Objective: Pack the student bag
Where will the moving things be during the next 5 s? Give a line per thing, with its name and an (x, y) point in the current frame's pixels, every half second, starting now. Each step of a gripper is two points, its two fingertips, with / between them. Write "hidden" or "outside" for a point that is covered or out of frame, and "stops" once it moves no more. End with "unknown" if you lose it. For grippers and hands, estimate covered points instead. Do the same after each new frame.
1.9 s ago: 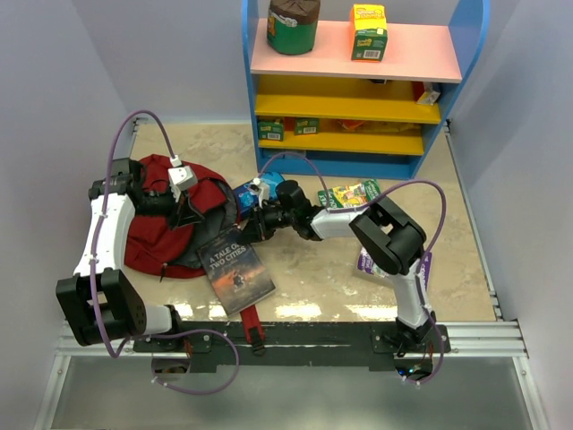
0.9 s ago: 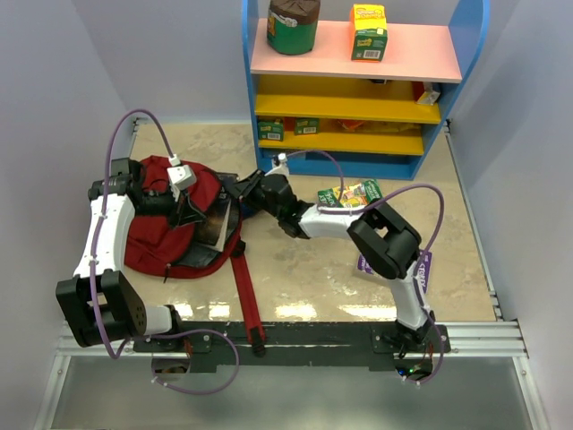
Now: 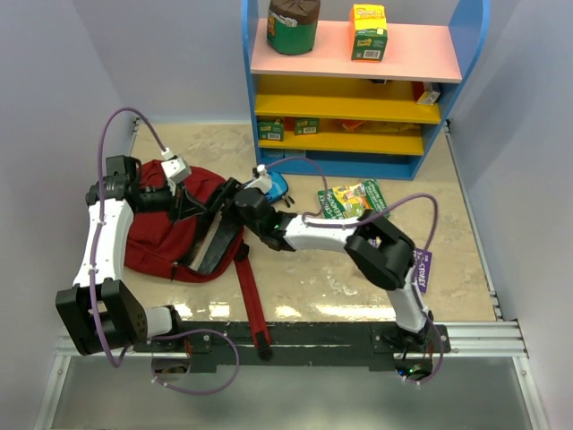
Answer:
green Treehouse book: (354, 205) (354, 205) (354, 205) (354, 205) (354, 205) (354, 205) (352, 206) (331, 210) (272, 220) (249, 240) (237, 251)
robot's left gripper: (207, 208)/(207, 208) (203, 204)/(203, 204) (203, 204)/(203, 204) (204, 206)/(204, 206) (204, 209)/(204, 209) (204, 211)/(204, 211) (204, 213)/(204, 213) (204, 215)/(204, 215) (203, 216)/(203, 216) (196, 207)/(196, 207) (195, 207)/(195, 207)
robot's right gripper: (205, 199)/(220, 207) (215, 224)/(215, 224) (192, 230)/(192, 230) (243, 187)/(270, 194) (314, 178)/(342, 185) (318, 183)/(343, 188) (319, 193)/(339, 197) (309, 209)/(311, 209) (279, 191)/(283, 191) (236, 224)/(239, 222) (220, 266)/(222, 263)

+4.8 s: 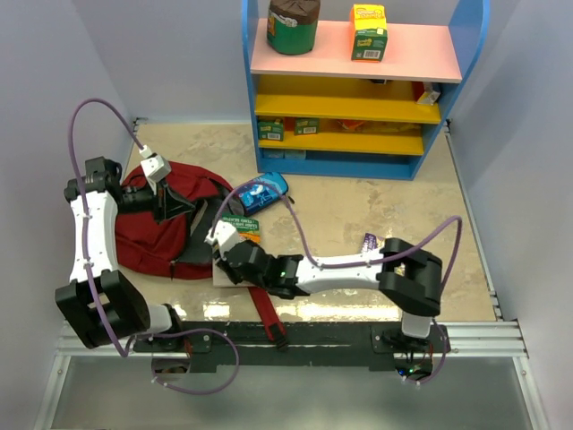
green Treehouse book: (237, 251) (237, 252) (237, 253) (237, 253) (229, 252) (221, 252) (209, 241) (198, 229) (190, 220) (186, 219) (181, 221)
robot's right gripper: (221, 261)/(224, 259) (211, 269)/(217, 256) (232, 232)/(255, 214) (257, 247)/(276, 243) (241, 261)/(255, 257) (237, 258)/(240, 257) (218, 245)/(221, 243) (202, 223)/(205, 223) (184, 212)/(196, 217) (202, 215)/(205, 215) (186, 232)/(193, 230)

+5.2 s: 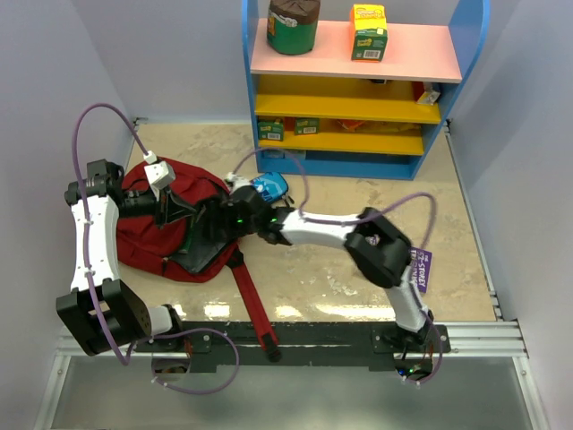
purple Treehouse book: (394, 263) (394, 263) (394, 263) (394, 263) (370, 262) (313, 248) (298, 243) (284, 236) (278, 235) stops
robot's right gripper: (204, 231)/(229, 227) (321, 209)/(346, 220) (350, 251)/(370, 259) (359, 260)/(362, 261) (325, 253)/(325, 253) (276, 265)/(304, 264) (312, 251)/(335, 266) (301, 229)/(317, 247) (307, 238)/(307, 238) (297, 224)/(309, 233) (287, 248)/(305, 260)

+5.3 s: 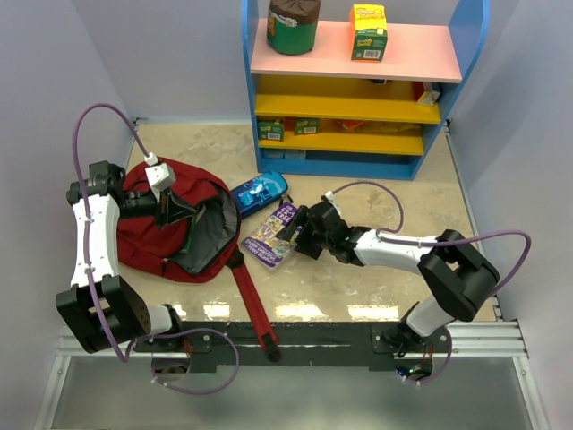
purple Treehouse book: (275, 235) (273, 230) (271, 226) (271, 226) (271, 225) (269, 223) (268, 220) (268, 219) (252, 217) (223, 213) (218, 276)
robot's right gripper: (278, 235)/(294, 247) (268, 223)/(284, 235) (274, 230)/(288, 240) (272, 229)/(287, 239) (275, 233)/(290, 243) (269, 225)/(284, 235) (269, 223)/(284, 232) (281, 231)/(284, 233) (283, 226)/(283, 226) (235, 196)/(235, 196) (226, 212)/(228, 213)

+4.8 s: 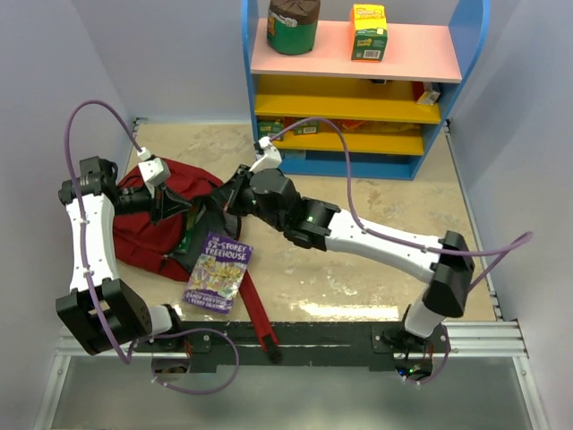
purple Treehouse book: (218, 273) (218, 279) (218, 279) (213, 282) (208, 284) (203, 285) (206, 274) (213, 236) (205, 233) (199, 226) (193, 216)
robot's right gripper: (213, 192)/(213, 192) (250, 252)/(267, 253) (236, 259)/(253, 262) (223, 258)/(238, 261) (224, 262)/(228, 263) (212, 274)/(217, 274) (219, 281)/(222, 280) (227, 230)/(230, 230) (220, 224)/(221, 226) (215, 212)/(216, 214) (194, 205)/(196, 206)

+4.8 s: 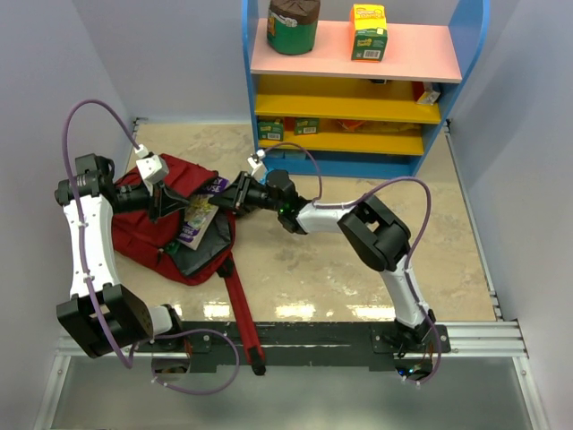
purple Treehouse book: (199, 212) (183, 223) (178, 226) stops
blue pencil case: (254, 191) (254, 191) (254, 191) (253, 191) (253, 191) (253, 191) (252, 191) (252, 192) (253, 196) (255, 201) (251, 214)
robot's left gripper: (190, 202)/(190, 202) (190, 203)/(190, 203) (191, 204)/(191, 204) (191, 205)/(191, 205) (192, 206)/(192, 206) (192, 207)/(192, 207) (193, 207)/(193, 207) (193, 208)/(193, 208) (193, 209)/(193, 209) stops
robot's right gripper: (211, 201)/(213, 202) (167, 224)/(185, 230) (224, 196)/(248, 202) (275, 188)/(299, 196) (269, 178)/(294, 178) (276, 192)/(288, 190) (269, 187)/(289, 181) (268, 183)/(290, 172) (265, 181)/(283, 177) (275, 203)/(286, 202) (270, 233)/(282, 230)

